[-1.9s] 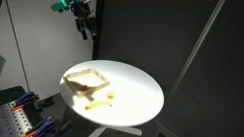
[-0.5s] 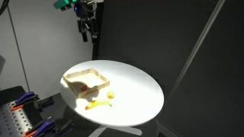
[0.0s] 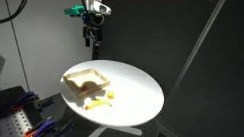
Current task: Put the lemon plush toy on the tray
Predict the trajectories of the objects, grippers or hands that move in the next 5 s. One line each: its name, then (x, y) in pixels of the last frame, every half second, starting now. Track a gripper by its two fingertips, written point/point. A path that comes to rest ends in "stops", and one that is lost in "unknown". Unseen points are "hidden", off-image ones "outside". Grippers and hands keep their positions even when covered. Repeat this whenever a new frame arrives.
gripper: (95, 51)/(88, 47) (102, 53)/(94, 48) (109, 58)/(101, 52) (115, 66)/(108, 60) (115, 74)/(108, 68) (114, 79)/(106, 73) (116, 79)/(108, 73) (118, 80)/(109, 74) (118, 80)/(109, 74) (117, 80)/(108, 75) (116, 85)/(107, 79)

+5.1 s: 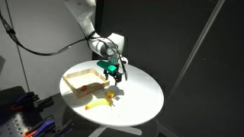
yellow lemon plush toy: (110, 95) (110, 95) (110, 95) (110, 95) (110, 95) (110, 95) (111, 95) (112, 95) (111, 92) (110, 87) (108, 82)
gripper: (115, 85)/(107, 80) (115, 89)/(107, 83) (116, 91)/(108, 85) (116, 92)/(108, 87) (115, 94)/(107, 89) (115, 96)/(107, 90) (115, 97)/(108, 92) (115, 97)/(110, 93) (115, 95)/(110, 91) (116, 89)/(110, 85) (112, 83)/(106, 80)

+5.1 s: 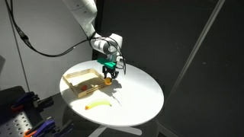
yellow lemon plush toy: (108, 81) (103, 79) (99, 78) (94, 78) (93, 79) (93, 81) (92, 82) (91, 84) stops
gripper: (111, 82)/(106, 79) (106, 79)/(100, 76) (101, 78)/(95, 76) (97, 79)/(91, 76) (95, 80)/(89, 78) (96, 81)/(90, 79) (99, 83)/(90, 79) (102, 84)/(94, 80) (104, 78)/(96, 74) (105, 75)/(97, 71) (106, 73)/(98, 68)

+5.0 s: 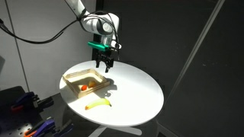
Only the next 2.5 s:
gripper: (106, 73)/(98, 68) (107, 69)/(98, 65) (105, 66)/(96, 61) (103, 63)/(93, 58) (101, 57)/(92, 52) (96, 51)/(87, 46)

